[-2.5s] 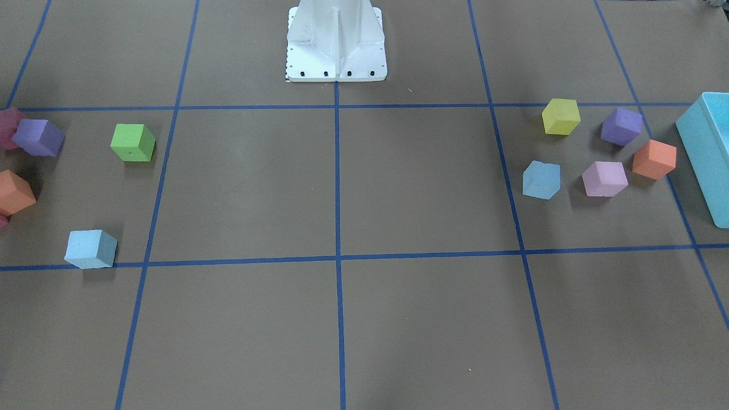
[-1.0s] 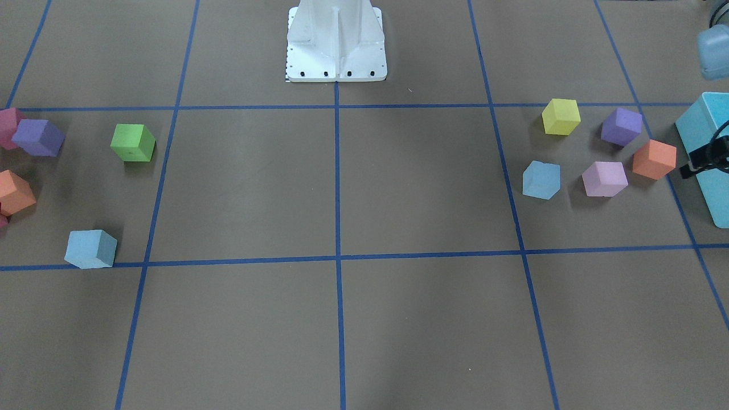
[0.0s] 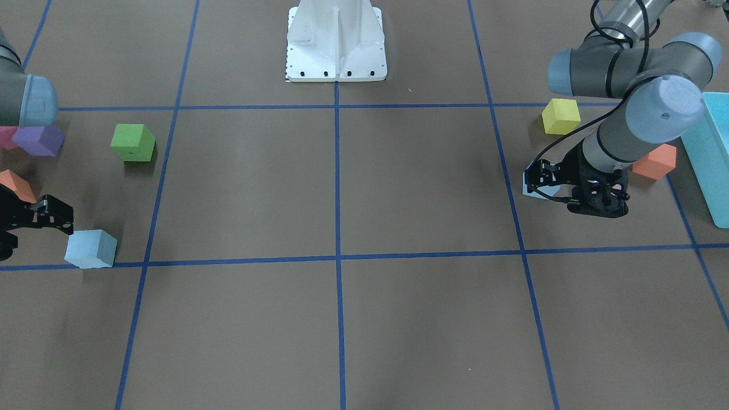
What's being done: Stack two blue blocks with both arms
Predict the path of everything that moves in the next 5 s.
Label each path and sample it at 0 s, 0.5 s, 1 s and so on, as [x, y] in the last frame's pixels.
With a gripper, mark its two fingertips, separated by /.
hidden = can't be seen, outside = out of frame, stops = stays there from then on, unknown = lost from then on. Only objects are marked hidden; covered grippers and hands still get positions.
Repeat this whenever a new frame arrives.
light blue block: [91, 249] [91, 249] [91, 249] [92, 250] [94, 250] [104, 249] [131, 245] [176, 232] [224, 219] [282, 206] [331, 195]
robot's left gripper: [572, 194]/[531, 188] [571, 198]/[531, 192] [575, 197]/[535, 190] [575, 197]/[536, 190] [577, 197]/[537, 191] [577, 195]/[539, 188] [569, 194]/[531, 185] [561, 190]/[524, 182] [558, 186]/[524, 179] [549, 182]/[526, 177] [540, 181]/[515, 179]
robot's right gripper: [69, 230]/[17, 243] [84, 248]/[37, 258] [101, 252]/[55, 259] [104, 251]/[59, 257] [107, 251]/[70, 257] [116, 253]/[87, 259] [144, 247]/[114, 252] [180, 233]/[151, 235] [240, 221]/[212, 221] [307, 204]/[280, 202] [341, 197]/[316, 194]

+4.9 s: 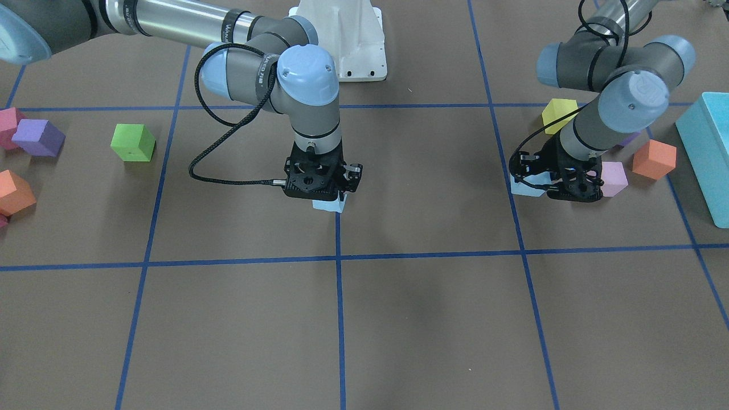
light blue block: [530, 178] [512, 182] [495, 186] [460, 189] [410, 190] [360, 191] [335, 191] stops
robot's left gripper: [542, 181]/[518, 178] [526, 182]/[501, 183] [510, 186]/[485, 188] [472, 188]/[446, 189] [408, 188]/[381, 188] [366, 186]/[339, 188] [349, 189]/[323, 191] [353, 188]/[319, 189] [394, 171]/[349, 173] [450, 158]/[402, 159] [601, 171]/[549, 169]
robot's right gripper: [339, 197]/[314, 195] [347, 196]/[321, 195] [350, 198]/[318, 199] [353, 206]/[310, 207] [283, 245]/[235, 247] [219, 268]/[169, 273] [185, 278]/[135, 283] [178, 280]/[127, 284] [136, 280]/[83, 282] [70, 268]/[17, 271] outside

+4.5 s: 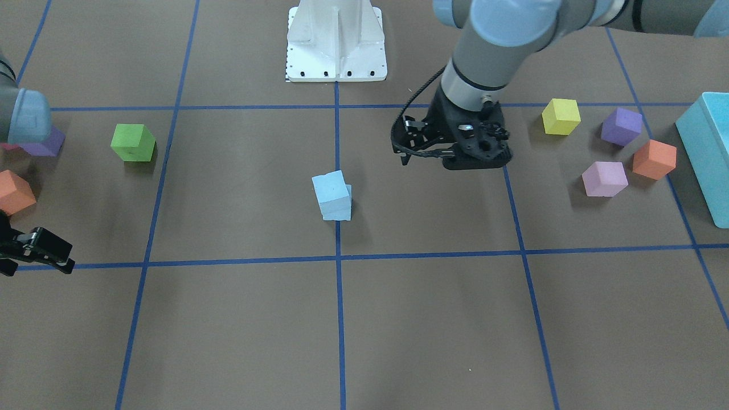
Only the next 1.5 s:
robot's left gripper: [454, 158]/[406, 159] [606, 171]/[554, 169] [713, 157]/[661, 152] outside/[705, 141]
robot's right gripper: [68, 268]/[15, 270] outside outside outside

